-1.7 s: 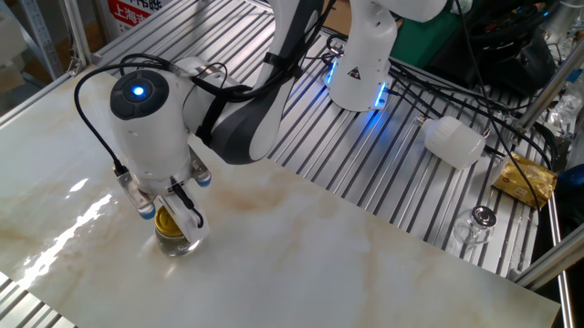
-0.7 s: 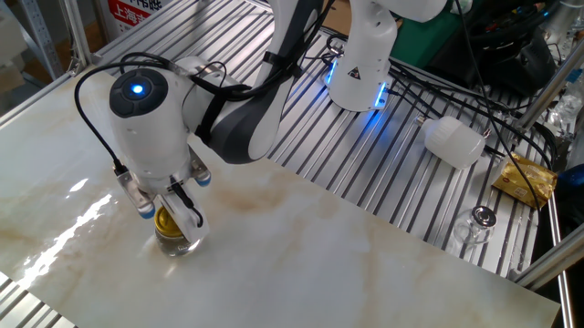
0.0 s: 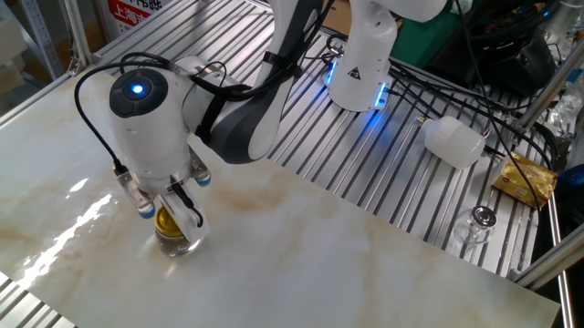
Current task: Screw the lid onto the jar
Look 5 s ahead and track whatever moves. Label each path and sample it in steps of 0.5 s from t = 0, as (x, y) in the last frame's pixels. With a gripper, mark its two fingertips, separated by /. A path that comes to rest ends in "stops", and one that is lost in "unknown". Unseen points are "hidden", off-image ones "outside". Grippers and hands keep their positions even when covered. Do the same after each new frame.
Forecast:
gripper: (168, 206)/(186, 232) (169, 206)/(183, 233) (172, 205)/(179, 234) (175, 205)/(175, 234) (178, 205)/(172, 235) (182, 207)/(168, 235) (184, 208)/(165, 234) (185, 209)/(164, 234) (185, 209)/(164, 234) (188, 203)/(163, 238) (185, 200)/(169, 238)

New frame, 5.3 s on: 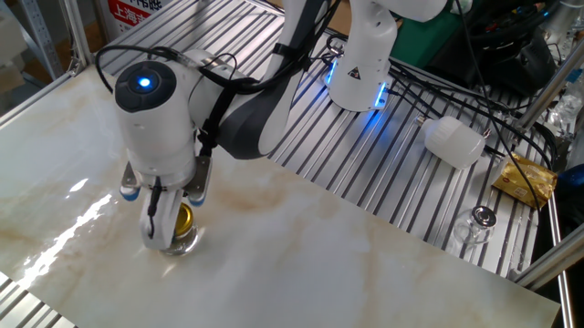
gripper: (182, 198)/(173, 239) (177, 197)/(178, 238) (173, 198)/(182, 238) (167, 200)/(184, 238) (160, 203)/(185, 237) (152, 206)/(184, 234) (150, 208)/(188, 228) (154, 208)/(191, 227) stops

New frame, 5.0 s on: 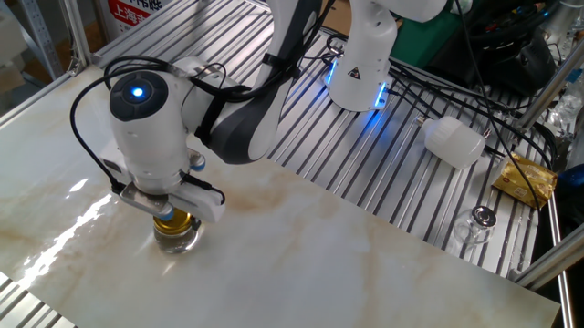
gold jar lid: (172, 218) (172, 218) (172, 218) (172, 217) (172, 217) (172, 217) (172, 217) (172, 217) (177, 215) (181, 213) (185, 213)
clear glass jar: (175, 232) (175, 232) (175, 232) (175, 232) (175, 232) (175, 232) (175, 232) (175, 232) (179, 231) (183, 230) (187, 229)
gripper: (156, 208)/(194, 226) (156, 208)/(194, 226) (156, 208)/(194, 226) (160, 209)/(189, 224) (162, 208)/(187, 227) (164, 206)/(185, 228) (167, 205)/(183, 229) (170, 204)/(179, 231) (173, 203)/(177, 232) (181, 201)/(178, 230) (187, 200)/(183, 229)

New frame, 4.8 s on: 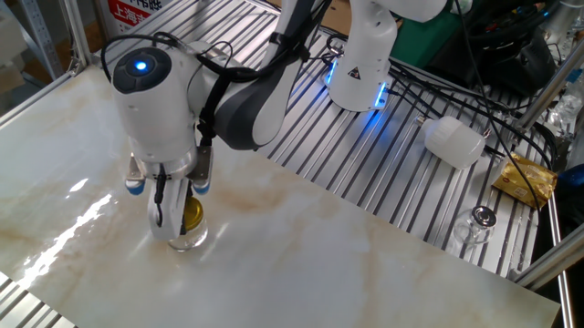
gripper: (186, 200)/(182, 230) (187, 200)/(186, 230) (190, 202)/(192, 232) (191, 204)/(193, 234) (191, 205)/(194, 234) (191, 206)/(195, 236) (192, 206)/(195, 236) (192, 206)/(195, 236) (191, 202)/(195, 241) (197, 200)/(203, 240) (190, 192)/(205, 230)

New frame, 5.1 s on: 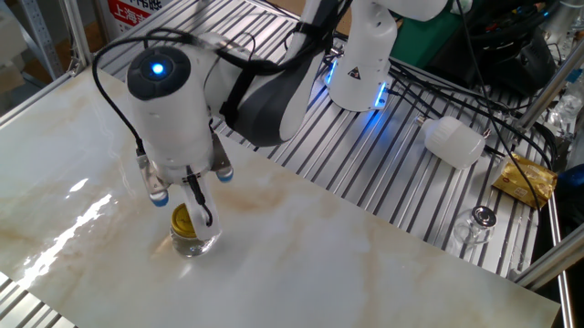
gripper: (190, 192)/(205, 230) (192, 181)/(211, 217) (197, 165)/(223, 198) (199, 157)/(231, 186) (196, 155)/(233, 180) stops

